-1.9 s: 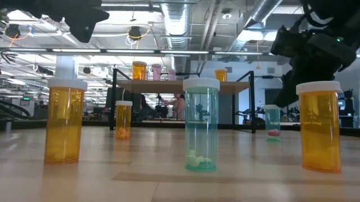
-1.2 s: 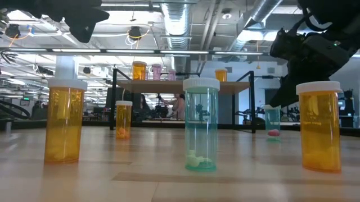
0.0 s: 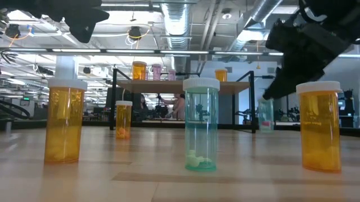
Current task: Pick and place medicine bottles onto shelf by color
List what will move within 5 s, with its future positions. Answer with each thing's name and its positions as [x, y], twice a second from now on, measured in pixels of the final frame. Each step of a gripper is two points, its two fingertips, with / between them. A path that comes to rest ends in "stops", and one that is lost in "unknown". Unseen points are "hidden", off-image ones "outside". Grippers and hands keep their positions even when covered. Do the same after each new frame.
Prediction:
teal bottle with pink pills: [266, 114] [219, 65] [206, 43] [192, 52] [193, 78] stops
robot's left gripper: [107, 15]/[101, 4] [107, 15]/[101, 5] [108, 13]/[101, 3] [108, 12]/[101, 1] [108, 12]/[101, 1] [108, 12]/[101, 1] [108, 12]/[101, 2] [107, 13]/[100, 2] [109, 16]/[102, 5] [114, 27]/[106, 16] [108, 64]/[99, 52]
robot's right gripper: [263, 97]/[262, 101] [217, 54]/[219, 57] [204, 31]/[207, 35] [191, 43]/[194, 47] [188, 71]/[192, 73] [188, 71]/[194, 74] [197, 61]/[203, 65] [217, 32]/[220, 40] [220, 20]/[218, 34] [193, 17]/[192, 34] [177, 56]/[180, 67]

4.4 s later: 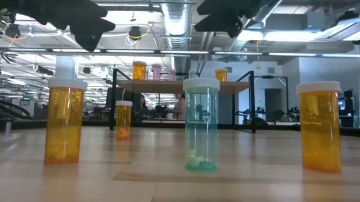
small amber bottle with orange pills: [123, 120] [123, 120] [123, 120] [123, 120] [123, 120] [123, 120] [129, 105] [157, 60] [196, 62] [218, 71] [222, 74]
robot's left gripper: [113, 26]/[106, 15] [110, 53]/[102, 40] [110, 71]/[99, 60] [104, 21]/[89, 4] [101, 16]/outside [101, 16]/outside [101, 16]/outside [101, 16]/outside [101, 14]/outside stops
robot's right gripper: [198, 14]/[196, 31] [178, 55]/[181, 66] [154, 48]/[158, 62] [120, 82]/[130, 91] [121, 103]/[131, 109] [122, 103]/[128, 107] [125, 97]/[130, 101] [158, 45]/[160, 51] [202, 45]/[204, 48] [216, 64]/[219, 67] [219, 67]/[222, 69]

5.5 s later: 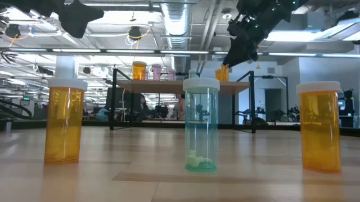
robot's right gripper: [223, 65]/[226, 68] [224, 65]/[228, 69] [227, 62]/[233, 67] [249, 24]/[250, 36] outside/[292, 18] outside outside outside outside [285, 42]/[278, 50] [213, 24]/[214, 28]

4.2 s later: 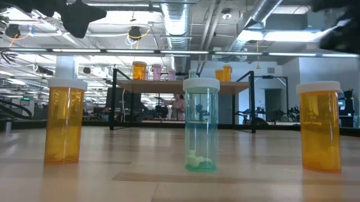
robot's right gripper: outside [241, 27]/[238, 33] [206, 34]/[207, 37] [209, 65]/[211, 67] [211, 68]/[212, 70] [211, 68]/[212, 70] [211, 68]/[213, 70] [211, 68]/[213, 70] [210, 75]/[212, 77] [215, 71]/[217, 73] [218, 71]/[220, 74]

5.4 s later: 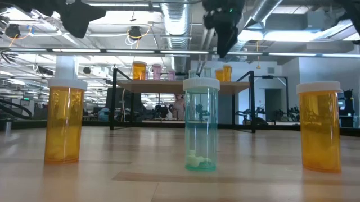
amber bottle with pale pills: [65, 121] [65, 121] [65, 121] [65, 121] [65, 121] [65, 121] [65, 121] [65, 121] [65, 120] [79, 100] [139, 30]
robot's left gripper: [104, 12]/outside [112, 8]/outside [123, 2]/outside [129, 16]/outside [117, 36]/outside [102, 83]/[58, 62] [92, 88]/[46, 72] [93, 101]/[46, 91] [90, 106]/[48, 99] [85, 86]/[66, 80] [144, 27]/[135, 21]
robot's right gripper: [220, 55]/[223, 59] outside/[220, 7] outside outside outside outside stops

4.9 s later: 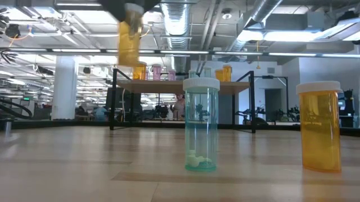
amber bottle with pale pills: [130, 35] [174, 7] [162, 27] [159, 47] [155, 67] [154, 75] stops
robot's left gripper: [134, 31]/[123, 24] [174, 5]/[172, 1] [162, 25]/[162, 23] [165, 59]/[165, 57] [159, 71]/[159, 70] [158, 76]/[159, 75] [157, 78]/[158, 75] [158, 74]/[159, 72] [157, 58]/[158, 55] [152, 15]/[151, 8] outside

